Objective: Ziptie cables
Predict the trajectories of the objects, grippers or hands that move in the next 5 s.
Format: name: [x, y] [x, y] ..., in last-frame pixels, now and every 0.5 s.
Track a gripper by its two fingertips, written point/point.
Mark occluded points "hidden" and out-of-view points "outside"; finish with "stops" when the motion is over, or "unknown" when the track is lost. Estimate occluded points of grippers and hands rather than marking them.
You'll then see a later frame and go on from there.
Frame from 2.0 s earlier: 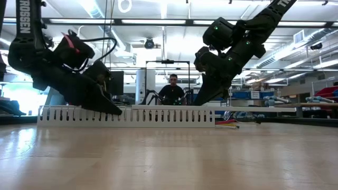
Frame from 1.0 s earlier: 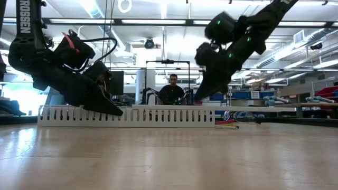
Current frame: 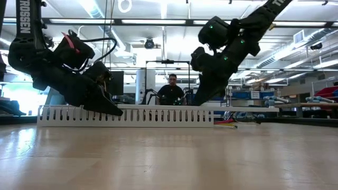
white slotted cable duct: [125, 117] [124, 117] [123, 117] [121, 117] [122, 117] [131, 116] [138, 115] stops
red, yellow and black cable bundle: [224, 124] [224, 124] [223, 124] [223, 124] [223, 124] [231, 124] [236, 124] stops
robot's left gripper: [125, 116]/[122, 115] [126, 116]/[122, 113] [112, 116]/[106, 111] [108, 120]/[101, 116] [110, 123]/[105, 119] [117, 118]/[113, 116] [129, 115]/[126, 114] [129, 115]/[126, 114] [126, 120]/[122, 118] [121, 125]/[116, 122] [108, 125]/[104, 122]
robot's right gripper: [192, 105]/[192, 105] [192, 105]/[192, 105] [192, 105]/[192, 105] [192, 105]/[192, 105] [192, 105]/[192, 105] [203, 88]/[203, 88] [196, 107]/[196, 107] stops

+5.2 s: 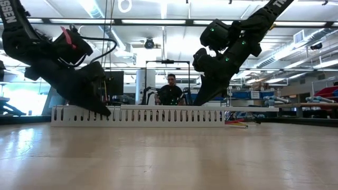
robot's left gripper: [112, 119]/[109, 115] [111, 120]/[108, 117] [111, 120]/[109, 117] [111, 120]/[109, 117] [112, 119]/[109, 117] [112, 119]/[110, 117] [113, 118]/[111, 116] [113, 118]/[111, 116] [114, 117]/[112, 115] [119, 115]/[119, 114] [119, 115]/[118, 113]
robot's right gripper: [197, 107]/[197, 107] [196, 107]/[196, 107] [196, 95]/[196, 95] [217, 107]/[217, 107] [189, 102]/[189, 102] [203, 107]/[203, 107] [190, 101]/[190, 101] [171, 107]/[171, 107] [164, 88]/[164, 88] stops

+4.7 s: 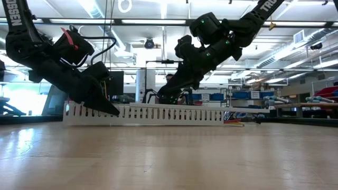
robot's right gripper: [164, 88]/[164, 88] [165, 88]/[165, 88] [165, 88]/[165, 88] [166, 89]/[166, 90] [166, 89]/[166, 90] [166, 89]/[166, 90] [166, 89]/[166, 90] [169, 93]/[169, 93] [178, 104]/[178, 104] [152, 109]/[152, 109] [170, 108]/[170, 108]

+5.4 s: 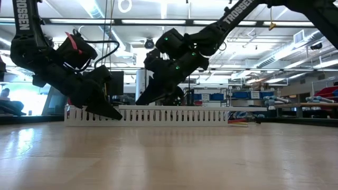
long white duct cover: [193, 108] [195, 108] [196, 108] [195, 108] [195, 108] [195, 108] [195, 108] [190, 108] [182, 107] stops
robot's left gripper: [122, 119]/[121, 118] [124, 118]/[123, 117] [126, 117]/[126, 116] [126, 117]/[126, 115] [126, 117]/[126, 114] [112, 117]/[110, 114] [109, 119]/[107, 118] [109, 118]/[108, 118] [109, 117]/[108, 117] [112, 116]/[111, 114] [113, 114]/[112, 113]
robot's right gripper: [139, 108]/[139, 108] [137, 102]/[137, 102] [143, 85]/[143, 85] [159, 98]/[159, 98] [159, 98]/[159, 98] [160, 98]/[160, 98] [158, 96]/[158, 96] [175, 105]/[175, 105] [138, 108]/[138, 108] [136, 104]/[136, 104] [141, 99]/[141, 99]

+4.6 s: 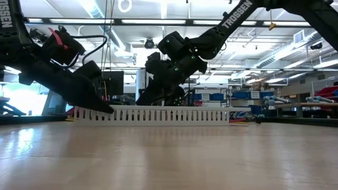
white slotted cable duct: [152, 116] [153, 116] [155, 116] [159, 116] [163, 116] [167, 117] stops
long white duct cover: [179, 108] [180, 108] [181, 108] [185, 108] [189, 108] [193, 108] [192, 108] stops
red, yellow and black cable bundle: [239, 122] [239, 122] [241, 122] [244, 122] [248, 122] [251, 122] stops
robot's left gripper: [114, 114]/[113, 112] [110, 118]/[109, 117] [106, 124]/[105, 123] [113, 118]/[112, 119] [115, 122]/[115, 122] [124, 120]/[124, 121] [128, 121]/[127, 122] [135, 109]/[137, 108] [111, 112]/[109, 111] [104, 113]/[103, 111] [109, 119]/[107, 118]
robot's right gripper: [137, 103]/[137, 103] [142, 99]/[142, 99] [148, 103]/[148, 103] [173, 94]/[173, 94] [179, 99]/[179, 99] [177, 100]/[177, 100] [150, 107]/[150, 107] [153, 109]/[153, 109] stops

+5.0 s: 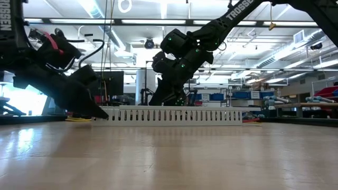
white slotted cable duct: [167, 117] [168, 117] [168, 117] [168, 117] [168, 117] [169, 117] [180, 117] [193, 117] [202, 117] [204, 117] [205, 117]
long white duct cover: [190, 108] [191, 108] [185, 108] [179, 108] [178, 108] [179, 108] [189, 108] [202, 108] [211, 108] stops
red, yellow and black cable bundle: [251, 122] [252, 122] [251, 122] [251, 122] [251, 122] [252, 122] [262, 122] [274, 122] [283, 122] stops
robot's left gripper: [109, 119]/[107, 118] [112, 118]/[111, 117] [112, 118]/[110, 118] [112, 118]/[110, 117] [112, 118]/[111, 116] [119, 103]/[118, 98] [112, 110]/[111, 106] [115, 104]/[116, 100] [120, 106]/[119, 103] [129, 109]/[128, 109] [140, 125]/[141, 125]
robot's right gripper: [154, 110]/[154, 110] [155, 107]/[155, 107] [188, 104]/[188, 104] [154, 108]/[154, 108] [144, 103]/[144, 103] [146, 105]/[146, 105] [150, 108]/[150, 108] [173, 113]/[173, 113] [187, 106]/[187, 106] [191, 97]/[191, 97] [189, 92]/[189, 92]

